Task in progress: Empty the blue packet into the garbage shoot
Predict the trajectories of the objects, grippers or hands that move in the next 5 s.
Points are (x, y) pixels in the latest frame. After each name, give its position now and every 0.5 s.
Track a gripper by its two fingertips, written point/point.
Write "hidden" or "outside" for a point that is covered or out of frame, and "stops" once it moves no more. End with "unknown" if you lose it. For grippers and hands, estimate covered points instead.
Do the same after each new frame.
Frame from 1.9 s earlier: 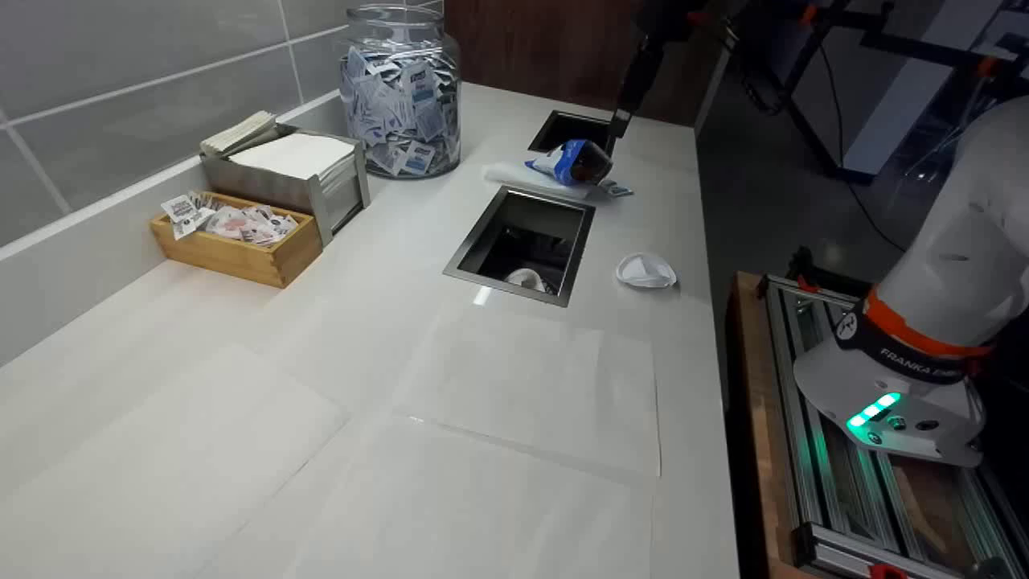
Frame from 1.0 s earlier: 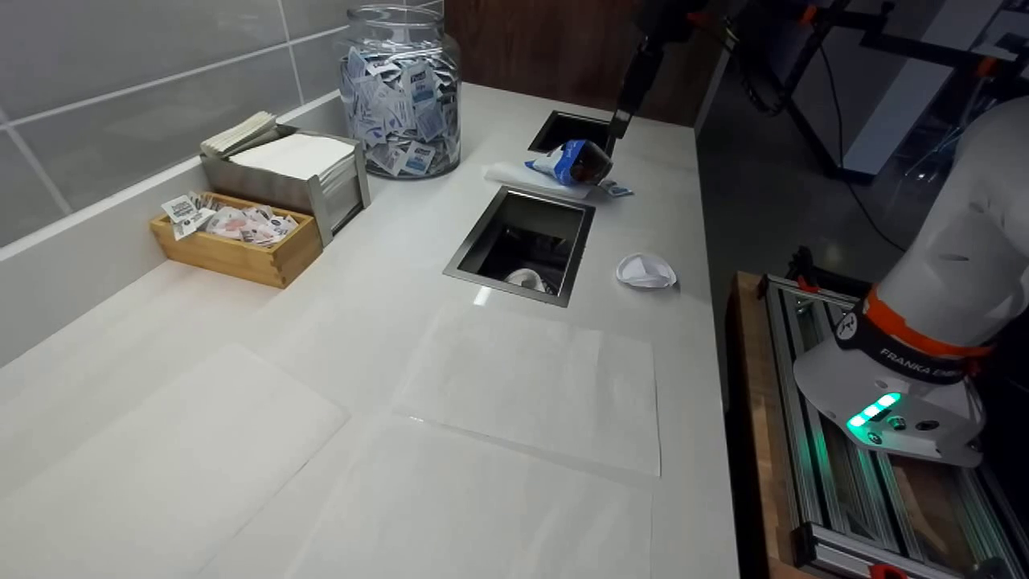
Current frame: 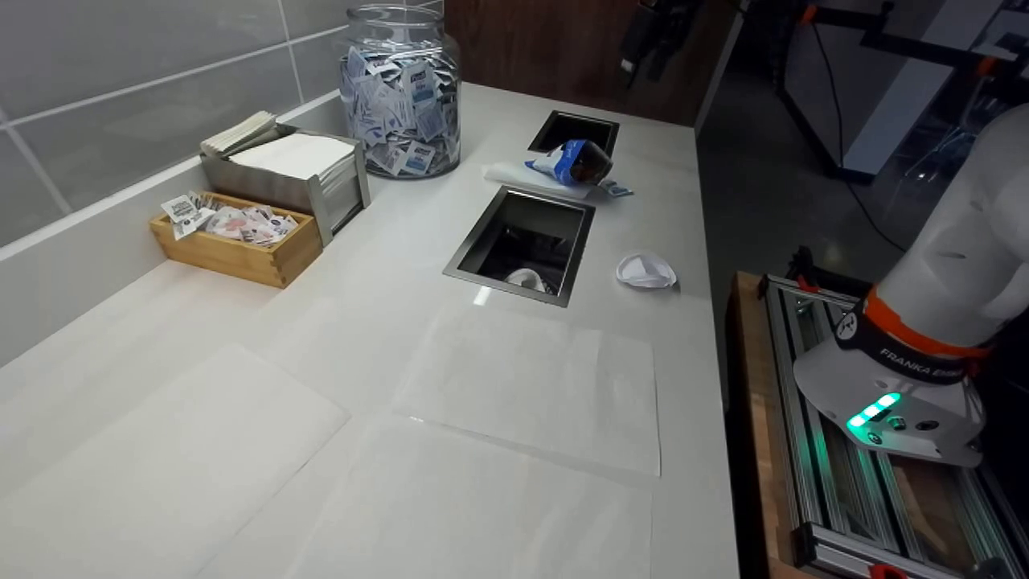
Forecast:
blue snack packet: (571, 162) (571, 162) (571, 162) (571, 162) (571, 162) (571, 162) (570, 162) (568, 161) (568, 162) (565, 149) (563, 141)
gripper: (650, 80)/(624, 89) (649, 78)/(622, 86) (654, 80)/(618, 78) (628, 92)/(587, 89) (608, 104)/(567, 106) (594, 128)/(553, 132) (592, 146)/(552, 151) (581, 155)/(557, 158) (568, 157)/(566, 157) (565, 147)/(565, 147) (567, 123)/(566, 123)

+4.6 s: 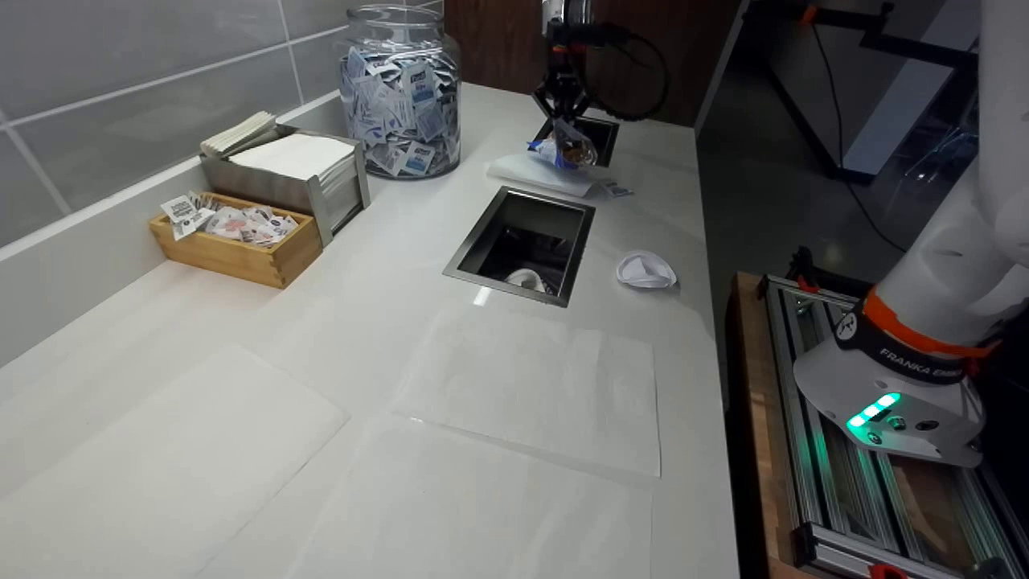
blue snack packet: (564, 146) (563, 139) (561, 134) (554, 144) (548, 164) (559, 165) (573, 155) (586, 144) (584, 133) (583, 116) (579, 102)
gripper: (565, 142)/(565, 142) (566, 122)/(565, 122) (564, 123)/(563, 123) (554, 130)/(553, 130) (550, 151)/(549, 151) (560, 150)/(559, 150) (569, 138)/(568, 138) (589, 130)/(588, 130) (578, 114)/(577, 114) (586, 96)/(585, 96) (584, 82)/(583, 82)

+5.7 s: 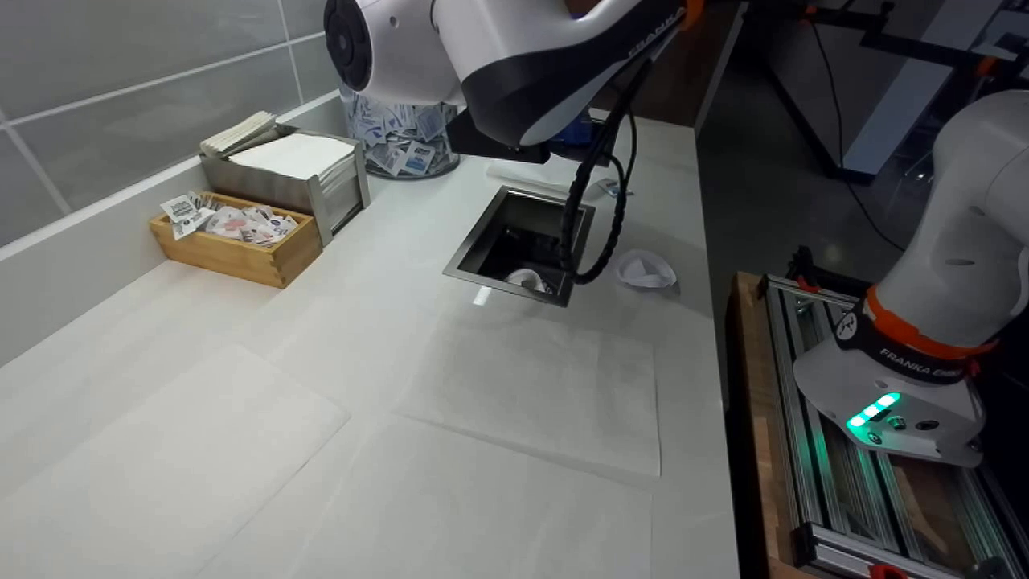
blue snack packet: (571, 90) (566, 78) (570, 70) (574, 63) (579, 55) (567, 48) (547, 44) (550, 43) (555, 46) (536, 56) (550, 48)
gripper: (565, 70)/(564, 70) (560, 65)/(559, 65) (558, 66)/(555, 66) (557, 58)/(556, 58) (586, 27)/(586, 27) (559, 21)/(559, 21) (532, 5)/(531, 5) (546, 8)/(546, 8) (539, 19)/(538, 19) (524, 27)/(523, 27) (539, 26)/(539, 26)

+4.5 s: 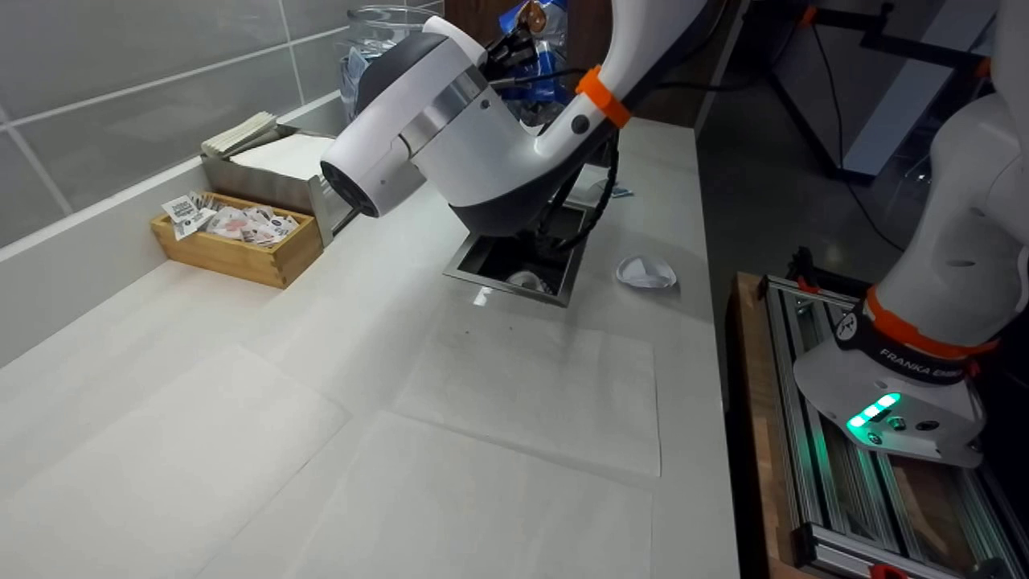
blue snack packet: (535, 56) (549, 48) (556, 43) (550, 43) (543, 43) (535, 41) (530, 38) (527, 33) (529, 31) (532, 31) (531, 49)
gripper: (523, 27)/(523, 27) (539, 27)/(538, 27) (550, 1)/(549, 1) outside (533, 4)/(533, 4) outside outside outside outside outside (521, 17)/(521, 17)

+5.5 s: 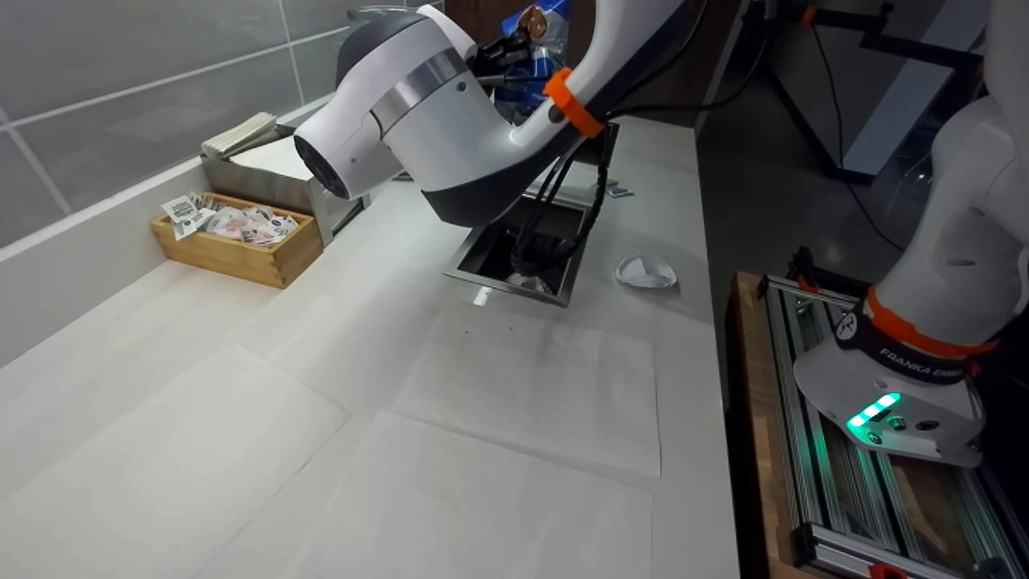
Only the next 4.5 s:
blue snack packet: (532, 58) (525, 76) (495, 114) (478, 136) (465, 154) (453, 170) (440, 191) stops
gripper: (523, 31)/(523, 31) (514, 55)/(513, 55) (481, 85)/(481, 85) (460, 122)/(459, 123) (461, 137)/(460, 137) (454, 152)/(454, 152) (471, 153)/(443, 154) (478, 135)/(424, 143) (514, 124)/(462, 142) (540, 121)/(492, 143)

